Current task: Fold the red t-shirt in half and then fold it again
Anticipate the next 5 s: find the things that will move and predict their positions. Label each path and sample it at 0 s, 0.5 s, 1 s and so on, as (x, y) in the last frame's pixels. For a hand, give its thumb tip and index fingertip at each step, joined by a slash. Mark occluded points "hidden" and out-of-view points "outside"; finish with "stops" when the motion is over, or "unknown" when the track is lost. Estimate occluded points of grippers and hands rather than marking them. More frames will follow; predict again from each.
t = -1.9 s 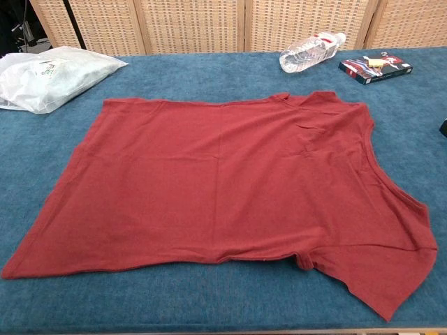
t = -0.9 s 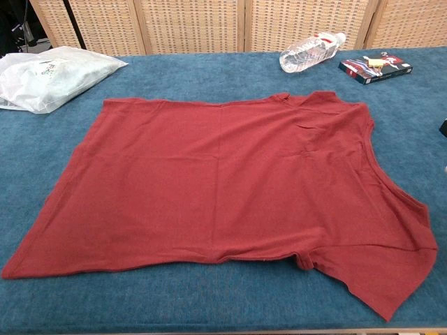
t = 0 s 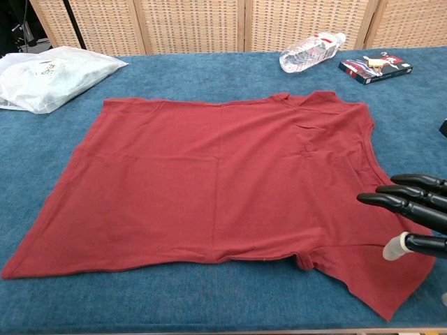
left robot hand: outside outside outside outside outside (0, 278)/(18, 221) (2, 277)/(34, 223) (12, 274)/(48, 225) (23, 270)/(53, 228) (27, 265)/(55, 224) (27, 225)/(56, 221)
right robot hand: (443, 299)/(388, 257) (418, 290)/(372, 255) (405, 266)/(379, 256) (402, 263)/(390, 258) (403, 262)/(391, 257) (405, 258)/(392, 252) (406, 257)/(392, 251) (406, 255)/(393, 250) (407, 253)/(394, 248) stops

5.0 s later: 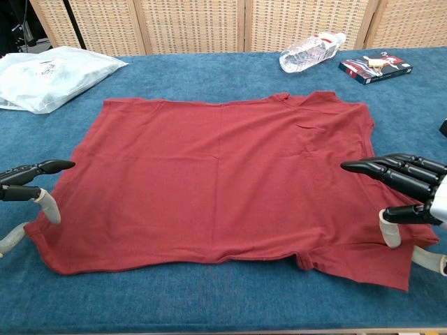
red t-shirt: (228, 188) (228, 188) (227, 187) (226, 202) (221, 228) (217, 251) (215, 260) (215, 255) (225, 223) (223, 203) (221, 197)
left robot hand: (27, 225)/(56, 221) (27, 225)/(36, 236) (17, 221)/(28, 233) (5, 251)/(9, 263) (0, 297)/(0, 306) (0, 325)/(0, 334) outside (0, 273)/(0, 281) (0, 169)/(5, 182) (34, 142)/(40, 153) (52, 142)/(58, 154)
right robot hand: (408, 252)/(395, 246) (408, 252)/(395, 246) (410, 253)/(396, 247) (434, 300)/(421, 294) (446, 330)/(441, 327) (446, 334)/(446, 334) (446, 334)/(446, 334) (446, 316)/(446, 311) (410, 199)/(397, 192) (374, 141)/(361, 136) (363, 131)/(350, 127)

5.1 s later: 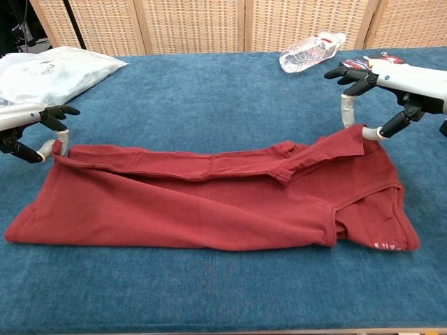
left robot hand: (54, 142)/(61, 154) (53, 132)/(73, 101) (44, 120)/(65, 80) (34, 122)/(58, 81) (31, 128)/(57, 89) (51, 145)/(78, 108) (67, 161)/(90, 127) (71, 161)/(89, 142) (73, 163)/(90, 143) (75, 164)/(90, 144) (74, 163)/(78, 150)
right robot hand: (362, 131)/(349, 127) (361, 127)/(349, 122) (362, 121)/(351, 117) (370, 131)/(357, 99) (401, 114)/(379, 45) (446, 98)/(439, 30) outside outside outside outside outside

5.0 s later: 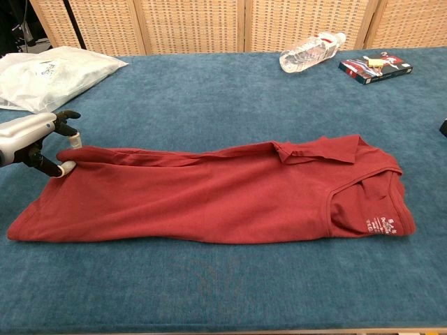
red t-shirt: (219, 193) (218, 192) (148, 174) (38, 154) (15, 155) (26, 153) (63, 149) (80, 150) (91, 151) (96, 152) (98, 153)
left robot hand: (74, 163)/(78, 150) (71, 157)/(75, 146) (15, 131)/(20, 118) outside outside outside (36, 91)/(45, 76) (90, 103)/(97, 90) (119, 111)/(127, 98) (137, 118)/(148, 96) (149, 126)/(166, 78)

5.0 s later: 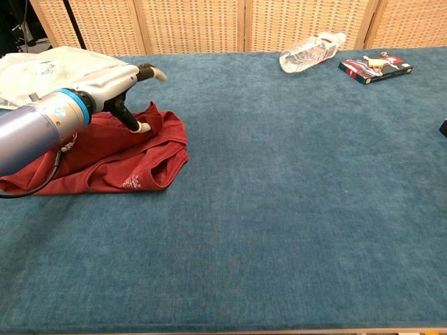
left robot hand: (149, 126)/(166, 78) (151, 111)/(160, 53) (108, 68)/(120, 0) (8, 114)/(37, 51) (43, 144)/(69, 89) (62, 145)/(84, 117) (67, 151)/(86, 132) (72, 148)/(85, 138) (73, 135)/(85, 126) (100, 129)/(114, 122) (131, 152)/(145, 150)

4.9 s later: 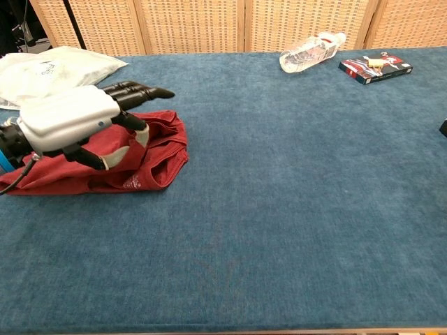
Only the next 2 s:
left robot hand: (128, 148)/(142, 146) (142, 167)/(156, 167) (142, 191)/(182, 165) (147, 173)/(203, 121) (82, 127)/(114, 47)

